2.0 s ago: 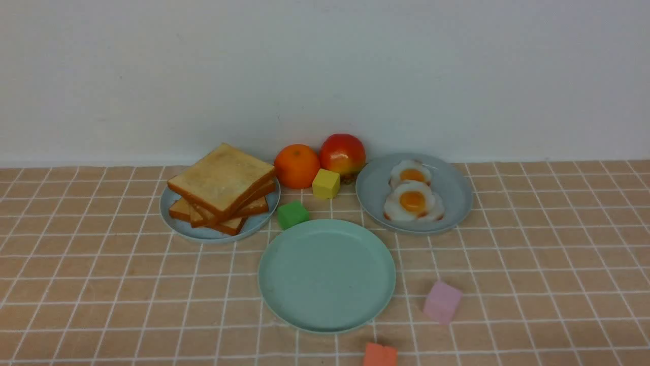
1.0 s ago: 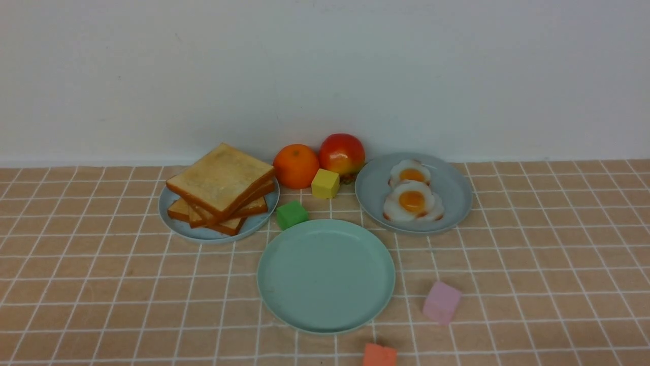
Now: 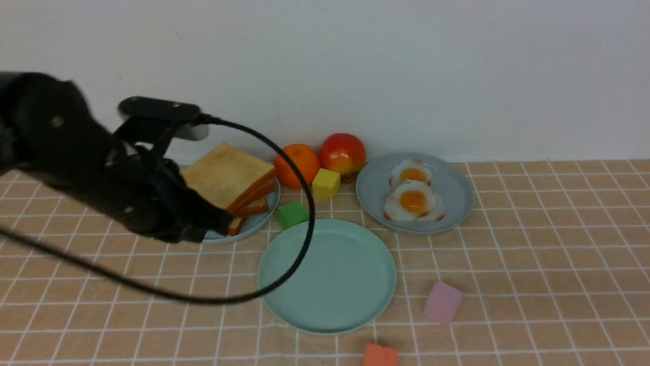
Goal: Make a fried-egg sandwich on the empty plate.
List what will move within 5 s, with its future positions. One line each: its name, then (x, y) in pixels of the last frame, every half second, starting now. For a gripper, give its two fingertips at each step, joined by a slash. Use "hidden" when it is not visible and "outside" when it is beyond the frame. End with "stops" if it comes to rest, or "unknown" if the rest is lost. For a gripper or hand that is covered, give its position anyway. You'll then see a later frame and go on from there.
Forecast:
toast slice: (221, 180) (221, 180) (221, 180) (252, 156) (328, 260) (328, 272) (327, 285) stops
robot's left gripper: (198, 235)/(198, 236) (209, 187)/(237, 205) (220, 191)/(235, 202) (250, 170)/(255, 174) (316, 280)/(319, 286) (309, 270)/(320, 295) (290, 217)/(304, 227) (189, 256)/(189, 256) (173, 243)/(173, 243) (177, 246)/(178, 247) (178, 247)/(178, 247)
robot's right gripper: outside outside outside outside outside outside (583, 255)/(609, 252) (468, 199)/(487, 201) (423, 184)/(445, 188) (410, 188)/(431, 193) (412, 192)/(428, 196)

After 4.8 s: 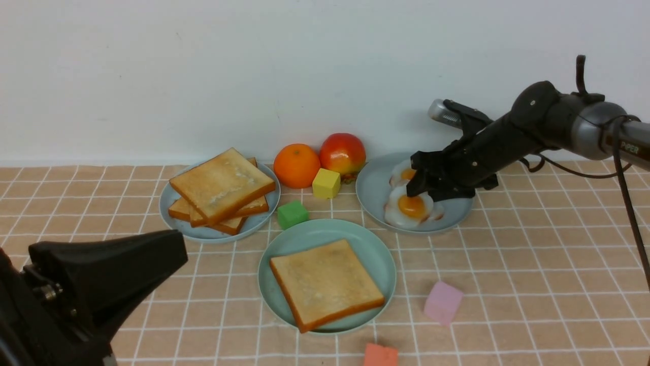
fried egg: (410, 206) (401, 206) (413, 182) (351, 249) (336, 267) (327, 278) stops
toast slice: (222, 186) (222, 186) (222, 186) (222, 186) (222, 186) (222, 186) (222, 186) (222, 186) (223, 186) (230, 183) (277, 230)
robot's left gripper: (178, 247)/(178, 247) (178, 247)/(178, 247) (175, 248)/(176, 249) (162, 278)/(163, 278) (159, 280)/(161, 282) (164, 297)/(167, 299) (214, 227)/(214, 227) (224, 181)/(235, 190) (238, 184)/(257, 202) (245, 186)/(250, 191) (315, 240)/(319, 246)
robot's right gripper: (410, 190)/(430, 195) (417, 194)/(422, 196) (430, 160)/(434, 162) (368, 219)/(372, 220) (339, 249)/(345, 251) (383, 240)/(408, 244) (554, 215)/(554, 215) (612, 250)/(613, 250) (607, 262)/(610, 262) (604, 272)/(608, 272) outside

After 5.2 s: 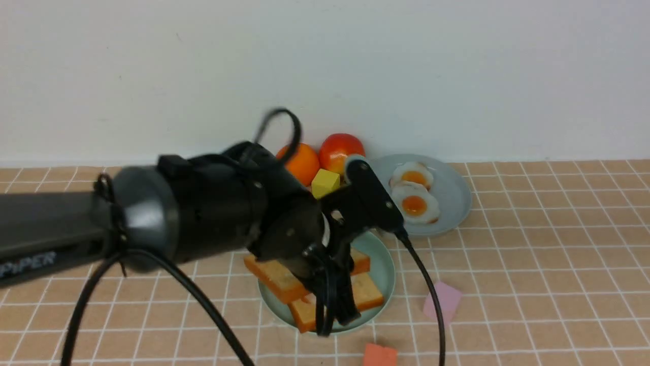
toast slice: (306, 263) (322, 263) (325, 275) stops
robot's left gripper: (332, 265)/(336, 273) (344, 263)/(347, 271) (346, 285)/(349, 292) (345, 284)/(349, 295) (350, 277)/(362, 300) (346, 190)/(346, 190) (139, 334)/(139, 334) outside outside outside outside

